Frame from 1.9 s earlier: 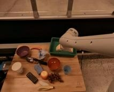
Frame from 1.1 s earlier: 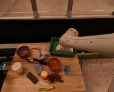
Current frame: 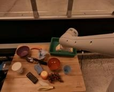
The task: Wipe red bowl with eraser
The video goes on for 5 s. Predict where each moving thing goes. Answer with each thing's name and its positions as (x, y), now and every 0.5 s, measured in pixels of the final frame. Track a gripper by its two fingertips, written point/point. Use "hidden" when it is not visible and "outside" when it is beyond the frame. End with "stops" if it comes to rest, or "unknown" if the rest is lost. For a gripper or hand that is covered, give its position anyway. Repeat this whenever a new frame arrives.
robot's right gripper: (57, 50)/(70, 51) (50, 50)/(63, 49) (39, 54)/(51, 50) (37, 55)/(49, 50) (30, 61)/(42, 54) (23, 71)/(34, 62) (23, 71)/(34, 62) (22, 74)/(32, 65) (20, 80)/(31, 70) (19, 83)/(31, 73) (21, 84)/(32, 75)

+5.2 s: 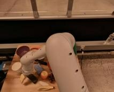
black eraser: (32, 78) (31, 81) (33, 76) (34, 70) (36, 65) (45, 61) (50, 61) (51, 62) (54, 62) (54, 62) (53, 62)
robot's right gripper: (22, 83)/(31, 76) (26, 80)/(29, 78) (26, 81)/(27, 80) (27, 75)/(28, 74) (34, 61)/(35, 61) (47, 56)/(48, 56) (50, 57)/(50, 57) (52, 58)/(52, 58) (53, 58)/(54, 58) (54, 58)/(54, 58) (52, 57)/(53, 57)

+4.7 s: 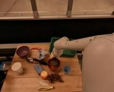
black eraser: (55, 61) (51, 62) (54, 64) (56, 61) (54, 60) (52, 63) (54, 63) (55, 62) (53, 61) (52, 65) (52, 62)
robot's right gripper: (54, 57)/(55, 57) (51, 58)/(51, 58) (53, 60)/(54, 60) (55, 58)/(56, 58) (54, 56)/(55, 56) (51, 59)/(52, 59) (53, 59)/(54, 59) (55, 58)/(55, 58) (52, 57)/(53, 57) (51, 60)/(52, 60) (54, 58)/(55, 58)

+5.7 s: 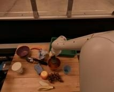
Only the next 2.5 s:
black eraser: (53, 59) (52, 63) (55, 62) (55, 60) (53, 61) (52, 64)
robot's right gripper: (53, 55)/(54, 55) (50, 58)/(51, 58) (55, 59)/(55, 58) (55, 55)/(56, 55) (51, 57)/(51, 57) (54, 60)/(55, 60)

